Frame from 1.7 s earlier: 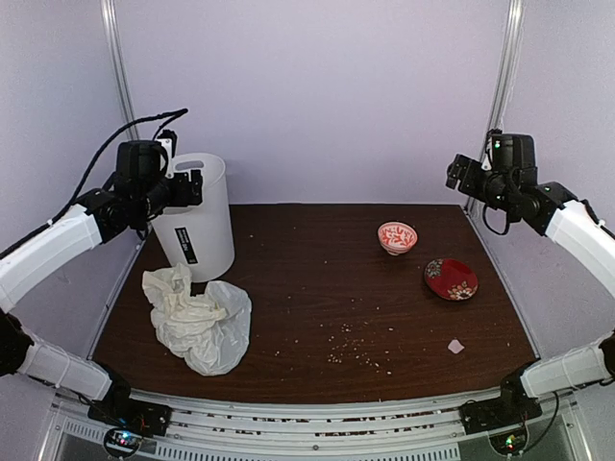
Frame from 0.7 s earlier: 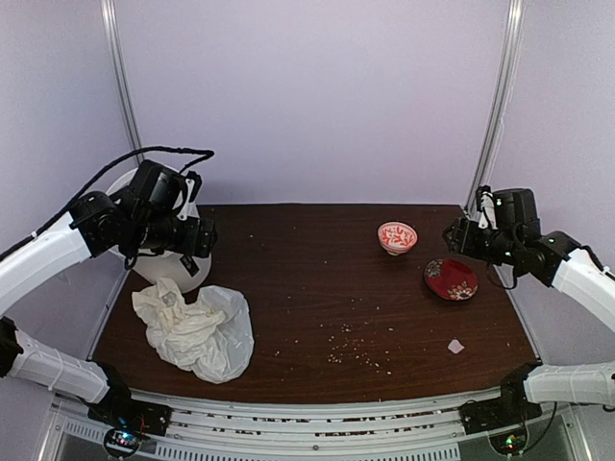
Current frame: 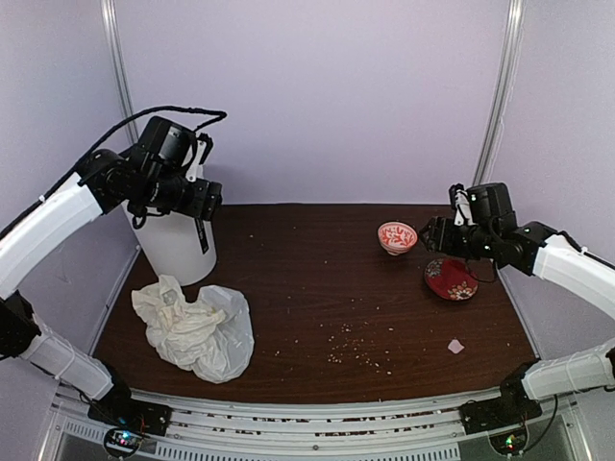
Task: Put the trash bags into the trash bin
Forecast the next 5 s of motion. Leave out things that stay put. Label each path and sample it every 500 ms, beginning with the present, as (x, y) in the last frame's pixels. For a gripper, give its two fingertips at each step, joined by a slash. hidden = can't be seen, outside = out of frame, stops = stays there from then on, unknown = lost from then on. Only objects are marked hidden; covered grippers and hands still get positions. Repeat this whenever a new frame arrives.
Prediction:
white plastic trash bag: (197, 328) (197, 328) (197, 328) (198, 329) (200, 330) (199, 328) (199, 329) (246, 313) (339, 279) (354, 271) (356, 272)
robot's left gripper: (189, 194)/(220, 203) (220, 276)/(252, 295) (221, 281)/(252, 298) (244, 294)/(258, 302) (338, 252)/(344, 253) (236, 253)/(263, 265) (231, 287)/(252, 303) (287, 298)/(287, 298) (331, 233)/(356, 240) (285, 227)/(310, 237) (295, 238)/(313, 242)
robot's right gripper: (420, 234)/(444, 240) (413, 255)/(436, 258) (405, 258)/(427, 262) (400, 256)/(422, 260) (414, 248)/(437, 251) (419, 258)/(441, 262) (412, 262)/(433, 268) (411, 257)/(432, 265) (411, 243)/(432, 251) (395, 254)/(415, 263) (364, 245)/(379, 255)

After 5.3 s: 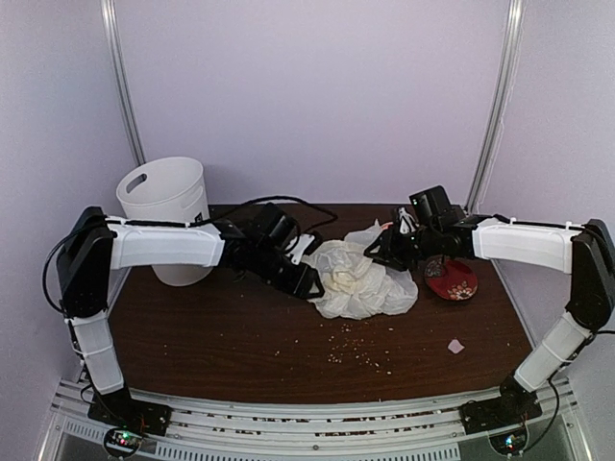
white plastic trash bag: (361, 276) (354, 288) (374, 303) (377, 307) (378, 313) (378, 304) (378, 228) (352, 228) (349, 250) (345, 172) (334, 191)
robot's left gripper: (308, 288)/(322, 293) (274, 266)/(298, 276) (296, 296)/(312, 314) (326, 310)/(342, 324) (331, 329)/(332, 330) (326, 319)/(326, 319) (350, 99)/(350, 99) (300, 342)/(300, 342) (345, 255)/(345, 255) (333, 139)/(333, 139) (294, 118)/(294, 118)
robot's right gripper: (365, 254)/(374, 259) (381, 266)/(381, 266) (400, 283)/(400, 283) (406, 281)/(406, 281) (415, 294)/(415, 294) (424, 305)/(424, 305) (404, 128)/(405, 128) (409, 347)/(409, 347) (375, 255)/(375, 255) (368, 119)/(368, 119) (415, 122)/(415, 122)

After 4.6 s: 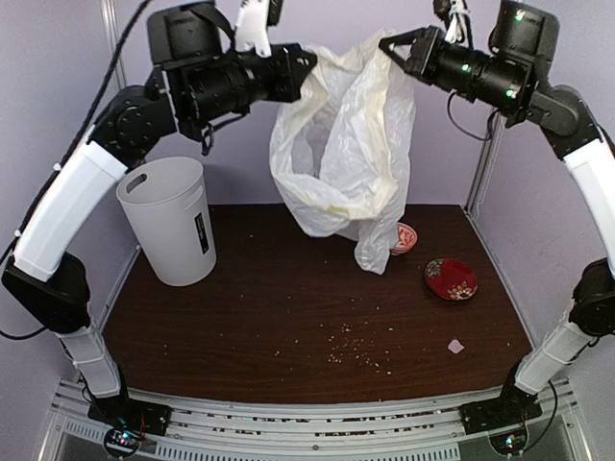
white plastic trash bag: (344, 152) (331, 205) (318, 258) (320, 195) (335, 173) (316, 283) (345, 149) (341, 175) (338, 230) (341, 201) (330, 241)
robot's left gripper: (315, 63)/(315, 63) (304, 269)/(304, 269) (292, 237)/(292, 237) (307, 69)/(307, 69) (287, 274)/(287, 274) (281, 218)/(281, 218) (301, 19)/(301, 19) (292, 148)/(292, 148) (270, 269)/(270, 269) (269, 112)/(269, 112) (249, 189)/(249, 189)
robot's right gripper: (383, 45)/(383, 45) (385, 247)/(386, 247) (368, 241)/(368, 240) (374, 54)/(374, 54) (366, 264)/(366, 264) (353, 225)/(353, 225) (394, 14)/(394, 14) (393, 185)/(393, 185) (376, 285)/(377, 285) (415, 96)/(415, 96) (410, 211)/(410, 211)

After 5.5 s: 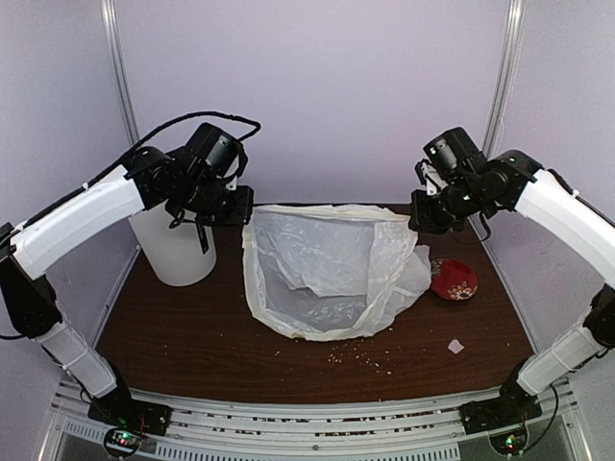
white plastic trash bag: (330, 269) (340, 206) (319, 65) (311, 181) (333, 271) (364, 240) (377, 245) (410, 211) (416, 211) (423, 227) (420, 243)
robot's left gripper: (247, 216)/(247, 216) (293, 136)/(293, 136) outside (276, 300)/(276, 300) (275, 234)/(281, 238) (248, 110)/(283, 131) (257, 107)/(301, 129) (116, 135)/(155, 125) (101, 169)/(134, 159) (109, 187)/(131, 179) (99, 188)/(121, 176)
robot's right gripper: (413, 225)/(414, 225) (368, 128)/(368, 128) outside (400, 296)/(400, 296) (404, 242)/(404, 242) (472, 93)/(472, 93) (429, 104)/(429, 105) (461, 68)/(462, 69) (454, 69)/(454, 69) (450, 87)/(451, 87) (466, 93)/(466, 93)

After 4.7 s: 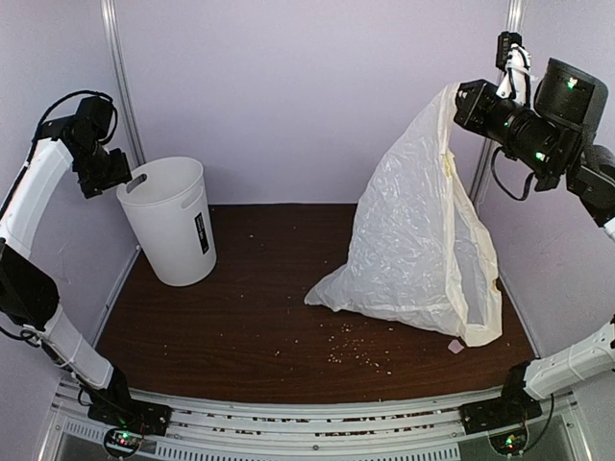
white plastic trash bag: (421, 235) (420, 250) (423, 259) (429, 260) (427, 259) (435, 248) (450, 218) (469, 180) (483, 164) (511, 170) (531, 181)
white trash bin: (169, 221) (169, 221) (169, 221) (170, 220) (176, 218) (192, 216) (220, 233) (277, 262) (332, 273) (345, 265) (345, 265)
robot's left gripper: (102, 191)/(126, 181) (101, 181)/(122, 169) (109, 182)/(126, 173) (120, 184)/(129, 179) (125, 183)/(129, 180) (136, 181)/(136, 181) (179, 185)/(179, 185) (219, 217)/(219, 217) (288, 211)/(288, 211) (288, 188)/(309, 186) (362, 155)/(387, 187)
robot's right gripper: (454, 88)/(454, 88) (472, 100)/(473, 101) (491, 114)/(491, 114) (487, 117)/(487, 118) (482, 121)/(482, 122) (479, 123)/(480, 123) (509, 41)/(510, 42) (536, 12)/(536, 12) (563, 6)/(563, 6) (579, 3)/(580, 3) outside

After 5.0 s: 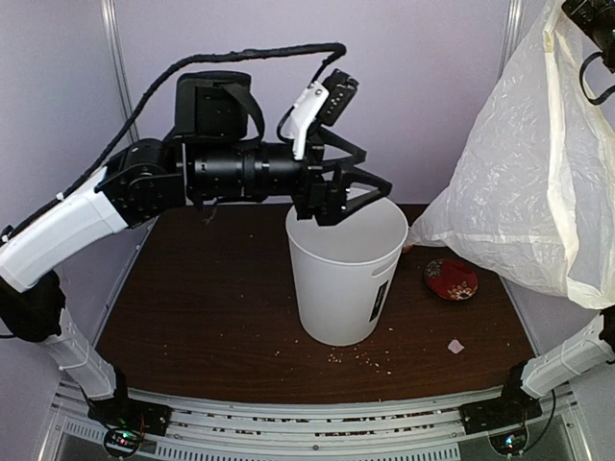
white plastic trash bag: (531, 181) (519, 192) (491, 185) (483, 148) (479, 139) (481, 147) (479, 151) (437, 142) (380, 136) (337, 137) (343, 144)
robot's left gripper: (362, 155)/(387, 187) (470, 192)/(504, 238) (477, 184)/(504, 205) (475, 130)/(475, 130) (482, 64)/(482, 64) (509, 63)/(509, 63) (531, 51)/(531, 51) (299, 61)/(299, 61) (219, 95)/(219, 95) (161, 112)/(161, 112) (172, 118)/(172, 118)
robot's right gripper: outside outside (511, 3)/(511, 3) outside outside outside outside outside outside/(527, 19) (571, 30)/(577, 59) (511, 158)/(526, 178)

